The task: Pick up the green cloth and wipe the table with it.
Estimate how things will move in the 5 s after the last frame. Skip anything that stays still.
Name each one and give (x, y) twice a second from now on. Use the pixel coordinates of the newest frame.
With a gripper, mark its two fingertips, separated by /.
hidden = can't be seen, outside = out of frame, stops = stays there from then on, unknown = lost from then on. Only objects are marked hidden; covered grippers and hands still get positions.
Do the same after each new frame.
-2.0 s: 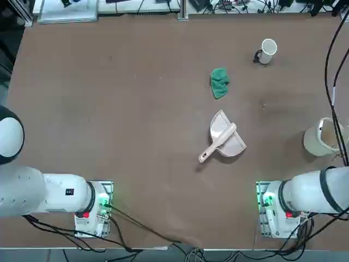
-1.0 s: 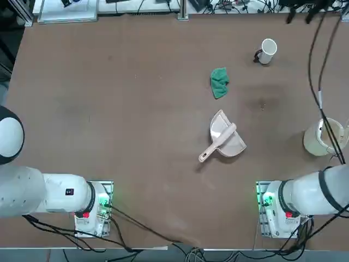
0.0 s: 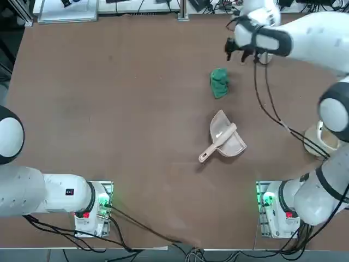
green cloth: (219, 83) (219, 83) (219, 83) (218, 84) (222, 84) (242, 83) (269, 90) (275, 103) (267, 108) (252, 104) (241, 97)
right gripper: (228, 61)/(243, 62) (217, 70)/(230, 71) (213, 74)/(226, 76) (212, 77)/(221, 78) (222, 73)/(225, 73) (244, 68)/(247, 69) (269, 75)/(273, 76) (276, 88)/(280, 89) (267, 96)/(270, 96) (251, 91)/(255, 92) (240, 85)/(244, 85)

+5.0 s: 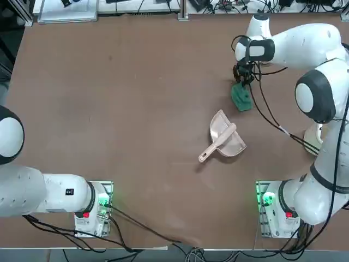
green cloth: (241, 97) (258, 108) (274, 115) (255, 110) (244, 98) (236, 90) (229, 81) (225, 88) stops
right gripper: (240, 85)/(244, 85) (261, 94)/(265, 95) (274, 100)/(278, 101) (254, 95)/(258, 96) (245, 83)/(249, 83) (238, 75)/(242, 75) (231, 66)/(234, 67) (224, 75)/(234, 77) (231, 61)/(245, 64) (260, 36)/(277, 39) (273, 23)/(291, 26)

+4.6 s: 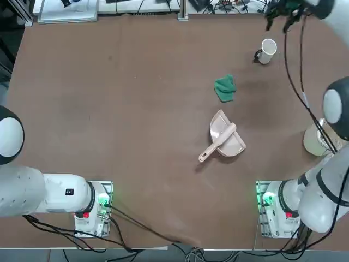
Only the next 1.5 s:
right gripper: (267, 30)/(285, 32) (276, 21)/(294, 23) (286, 15)/(306, 18) (300, 13)/(320, 15)

